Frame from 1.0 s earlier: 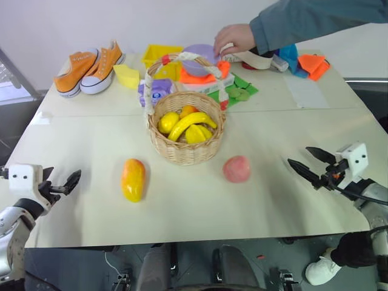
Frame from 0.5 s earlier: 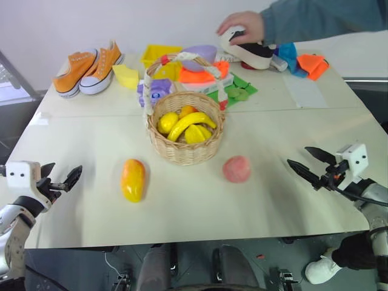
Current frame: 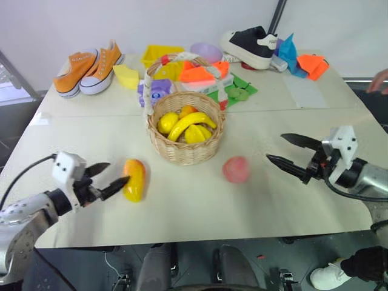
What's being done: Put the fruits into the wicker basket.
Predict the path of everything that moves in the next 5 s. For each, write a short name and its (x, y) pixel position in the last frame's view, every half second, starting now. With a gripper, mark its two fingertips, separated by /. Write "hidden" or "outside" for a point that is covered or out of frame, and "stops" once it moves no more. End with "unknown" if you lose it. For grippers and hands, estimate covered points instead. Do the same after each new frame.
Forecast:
yellow-orange mango: (133, 180) (136, 179) (123, 153) (169, 118) (186, 131) (188, 136) (187, 135) (183, 136) (182, 137) (181, 137) (213, 119)
pink peach: (236, 169) (236, 169) (238, 169) (240, 170) (240, 170) (239, 170) (238, 167) (190, 117) (192, 112) (173, 117) (206, 101)
wicker basket: (186, 118) (186, 118) (186, 118) (186, 118) (186, 118) (186, 118) (186, 118) (186, 118) (186, 118) (187, 117) (225, 104)
left gripper: (130, 176)/(110, 164) (154, 185)/(133, 167) (140, 160)/(118, 148) (180, 129)/(161, 110) (193, 133)/(177, 109) (196, 169)/(187, 137) (186, 176)/(176, 145) (159, 156)/(142, 133) (160, 155)/(144, 133) (170, 152)/(154, 129) (174, 152)/(158, 128)
right gripper: (266, 155)/(280, 135) (233, 177)/(241, 151) (233, 179)/(241, 152) (231, 171)/(240, 145) (236, 173)/(246, 151) (234, 171)/(245, 155) (233, 166)/(244, 154) (184, 116)/(197, 102) (202, 115)/(222, 85) (214, 102)/(228, 93) (259, 93)/(273, 93)

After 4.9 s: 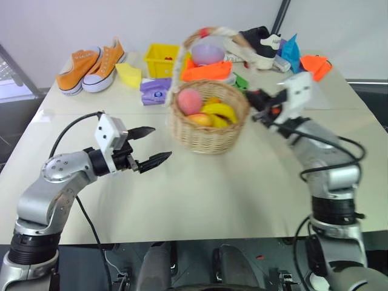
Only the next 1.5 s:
yellow-orange mango: (198, 119) (270, 118) (295, 118) (295, 119)
pink peach: (190, 101) (269, 100) (296, 100) (295, 100)
wicker basket: (210, 103) (286, 108) (313, 109) (313, 109)
left gripper: (172, 152)/(156, 129) (182, 151)/(167, 127) (175, 153)/(159, 133) (156, 160)/(138, 145)
right gripper: (245, 92)/(258, 90) (318, 101)/(332, 104) (320, 130)/(344, 121) (275, 153)/(301, 136)

